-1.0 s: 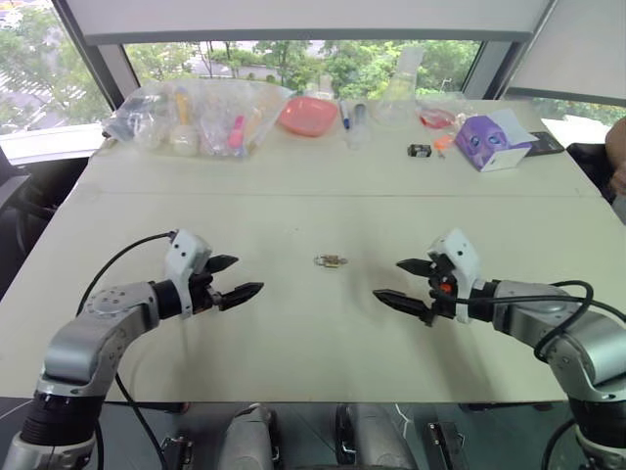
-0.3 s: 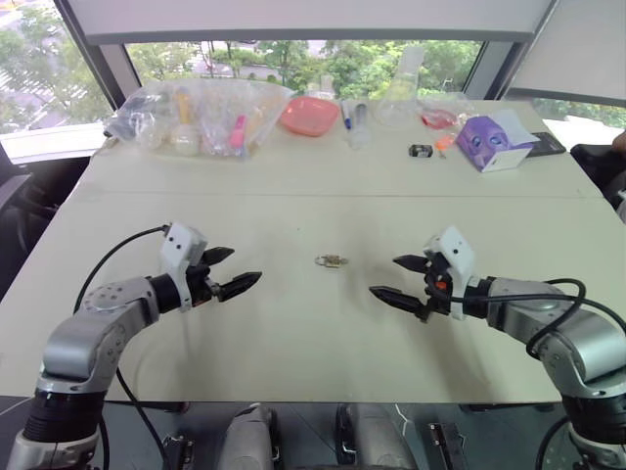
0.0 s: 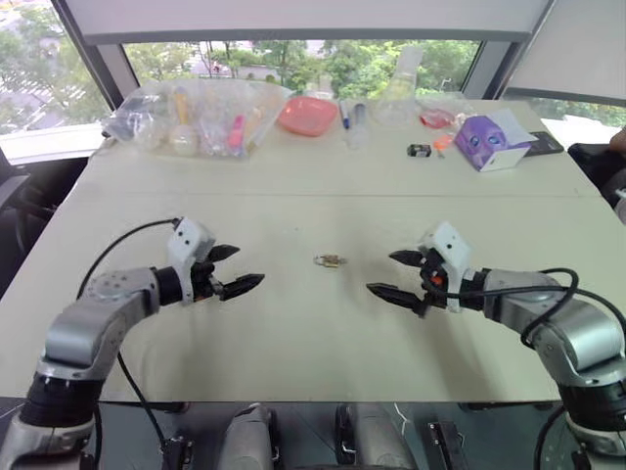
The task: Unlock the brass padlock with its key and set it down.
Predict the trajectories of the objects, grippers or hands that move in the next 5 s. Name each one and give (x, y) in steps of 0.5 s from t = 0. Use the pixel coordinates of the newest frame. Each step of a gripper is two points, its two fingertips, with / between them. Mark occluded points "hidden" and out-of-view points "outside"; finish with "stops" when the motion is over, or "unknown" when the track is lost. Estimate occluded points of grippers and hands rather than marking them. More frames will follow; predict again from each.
brass padlock: (328, 261) (328, 261) (328, 261) (329, 262) (331, 258) (316, 234) (321, 227) (323, 221) (324, 212) (326, 206) (323, 205)
small metal key: (342, 261) (342, 261) (342, 261) (343, 262) (344, 261) (330, 234) (336, 225) (339, 220) (339, 212) (340, 206) (341, 206)
left gripper: (241, 249)/(265, 275) (256, 226)/(274, 260) (295, 224)/(306, 260) (333, 238)/(336, 267) (336, 254)/(336, 266) (323, 229)/(322, 243) (328, 219)/(328, 236) (330, 212)/(330, 230) (331, 202)/(329, 221) (334, 196)/(330, 213) (333, 195)/(330, 213)
right gripper: (388, 255)/(366, 285) (355, 242)/(340, 278) (364, 244)/(349, 279) (396, 256)/(370, 287) (396, 257)/(366, 281) (364, 237)/(338, 245) (342, 224)/(335, 225) (337, 218)/(335, 217) (337, 211)/(335, 209) (338, 206)/(337, 203) (343, 217)/(333, 217)

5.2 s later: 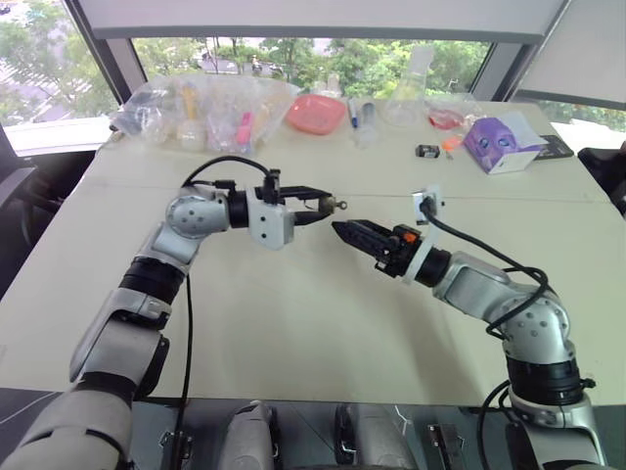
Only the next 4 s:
brass padlock: (322, 205) (326, 211) (326, 214) (331, 209) (337, 202) (329, 208) (327, 211) (336, 232) (346, 250)
left gripper: (333, 195)/(331, 213) (336, 202)/(332, 223) (342, 193)/(337, 231) (323, 174)/(329, 219) (297, 154)/(318, 201) (308, 151)/(321, 204) (292, 141)/(312, 188) (278, 187)/(299, 224) (268, 230)/(288, 261)
right gripper: (345, 221)/(332, 223) (333, 212)/(325, 215) (328, 213)/(322, 216) (333, 208)/(327, 210) (340, 202)/(335, 203) (332, 209)/(326, 210) (330, 212)/(324, 213) (340, 231)/(335, 233) (350, 254)/(345, 257)

